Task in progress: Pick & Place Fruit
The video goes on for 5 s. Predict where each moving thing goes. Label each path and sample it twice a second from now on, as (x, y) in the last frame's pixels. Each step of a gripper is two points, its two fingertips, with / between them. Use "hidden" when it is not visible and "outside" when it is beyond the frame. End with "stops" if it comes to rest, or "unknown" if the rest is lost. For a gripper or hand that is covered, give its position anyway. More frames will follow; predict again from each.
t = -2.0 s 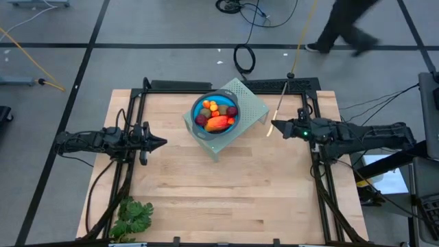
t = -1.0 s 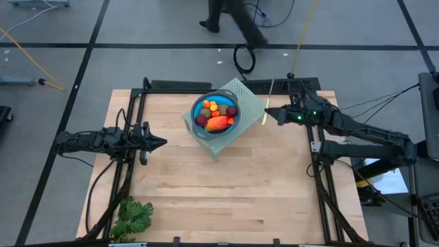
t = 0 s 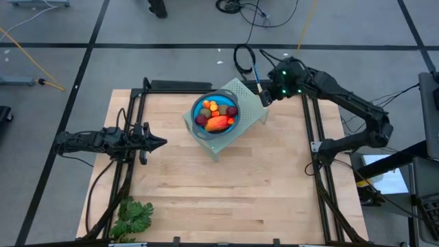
knife with cream handle: (259, 86) (253, 87) (250, 91) (248, 94) (246, 96) (244, 98) stops
robot's right gripper: (260, 96)/(262, 95) (256, 98)/(258, 97) (253, 102)/(255, 101) (252, 103)/(254, 102) (248, 107)/(250, 105) (248, 107)/(249, 106) (247, 108)/(249, 107) (245, 107)/(248, 105) (246, 103)/(249, 101) (253, 95)/(255, 93) (265, 86)/(265, 86)

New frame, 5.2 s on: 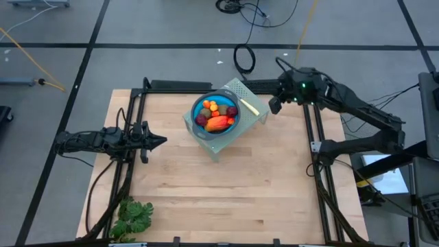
robot's right gripper: (267, 89)/(267, 89) (273, 102)/(273, 102) (278, 116)/(278, 116) (280, 123)/(280, 123) (276, 132)/(276, 132) (276, 137)/(276, 137) stops

